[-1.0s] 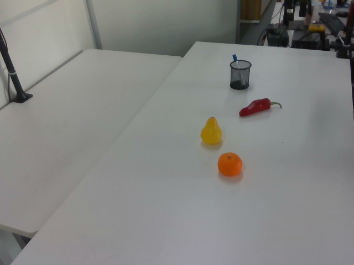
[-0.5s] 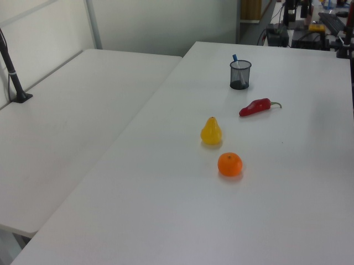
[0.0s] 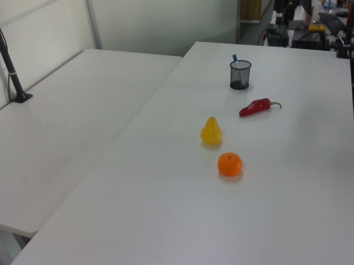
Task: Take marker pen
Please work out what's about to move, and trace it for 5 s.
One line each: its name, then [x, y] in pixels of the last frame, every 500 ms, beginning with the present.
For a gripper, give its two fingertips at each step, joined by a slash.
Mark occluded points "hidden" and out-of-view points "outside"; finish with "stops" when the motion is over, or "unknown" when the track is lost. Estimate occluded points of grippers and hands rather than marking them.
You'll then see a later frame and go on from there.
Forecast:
blue and white marker pen: [240, 71] [240, 71] [240, 71] [240, 71] [240, 71] [239, 70] [238, 62] [242, 40] [247, 34] [249, 55] [259, 68]
gripper: [291, 21]/[281, 25] [270, 22]/[255, 24] [252, 35]/[236, 36] [245, 46]/[230, 48] [241, 54]/[229, 57] [234, 57]/[229, 59] [233, 49]/[230, 50] [239, 25]/[236, 25] [242, 18]/[239, 18] [238, 40]/[236, 40] [243, 56]/[240, 57]

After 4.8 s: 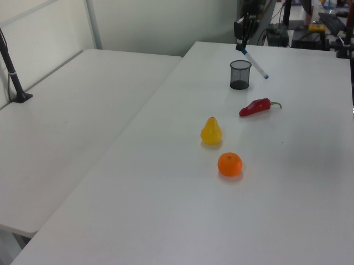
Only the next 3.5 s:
blue and white marker pen: [254, 63] [265, 76] [267, 98] [268, 114] [266, 124] [265, 129] [265, 132] [264, 133]
gripper: [240, 50]/[238, 51] [247, 66]/[246, 67] [248, 91]/[247, 92] [250, 111]/[249, 113] [246, 123]/[246, 126] [246, 124]/[245, 127] [246, 120]/[244, 128] [246, 88]/[241, 98]

